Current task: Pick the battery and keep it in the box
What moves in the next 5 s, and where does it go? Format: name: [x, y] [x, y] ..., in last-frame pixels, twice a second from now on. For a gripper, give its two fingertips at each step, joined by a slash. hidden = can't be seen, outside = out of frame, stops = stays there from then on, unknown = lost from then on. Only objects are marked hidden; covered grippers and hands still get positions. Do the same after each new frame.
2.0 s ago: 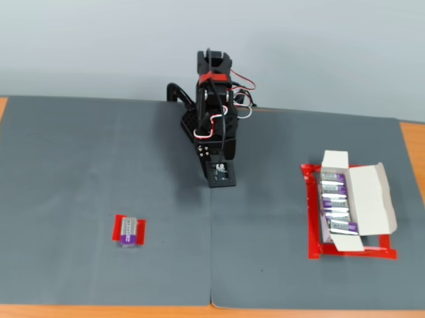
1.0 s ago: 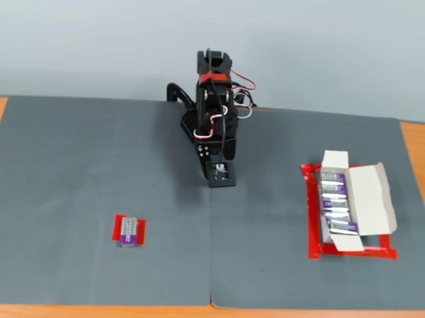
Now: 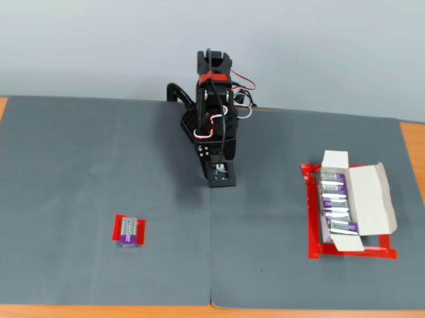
gripper: [213, 187]/[213, 187] [213, 187]/[213, 187] [213, 187]/[213, 187] [215, 193]/[215, 193] [172, 202]/[172, 202] [130, 204]/[130, 203] [122, 223]/[122, 223] [123, 231]/[123, 231] [132, 229]/[124, 228] [135, 229]/[113, 227] [137, 230]/[115, 228]

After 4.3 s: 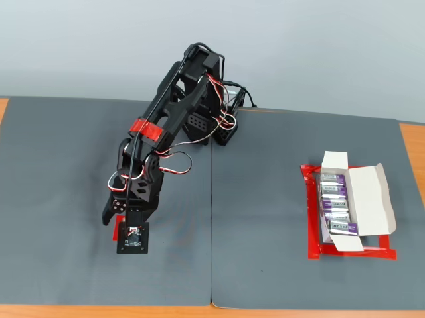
silver and purple 9V battery: [129, 232] [129, 232] [129, 232] [129, 232] [130, 232] [135, 230] [140, 228] [197, 220] [266, 211] [318, 201] [345, 191]
gripper: [134, 229]/[113, 226] [137, 229]/[116, 227] [134, 235]/[112, 233] [135, 234]/[114, 232] [136, 235]/[120, 233] [136, 234]/[127, 233] [139, 234]/[129, 233] [193, 231]/[183, 231] [280, 220]/[273, 224] [326, 191]/[324, 197] [347, 189]/[346, 196]

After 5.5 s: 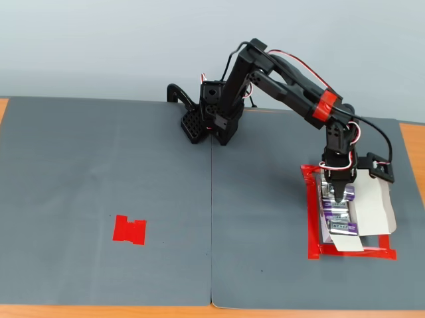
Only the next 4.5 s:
silver and purple 9V battery: [341, 192] [342, 197] [337, 202] stops
gripper: [342, 191]/[342, 198] [343, 196]/[342, 203] [344, 197]/[340, 212] [354, 193]/[354, 194] [323, 189]/[323, 189] [260, 179]/[260, 179] [215, 180]/[215, 180] [211, 198]/[211, 198] [218, 194]/[218, 194] [216, 187]/[216, 187]

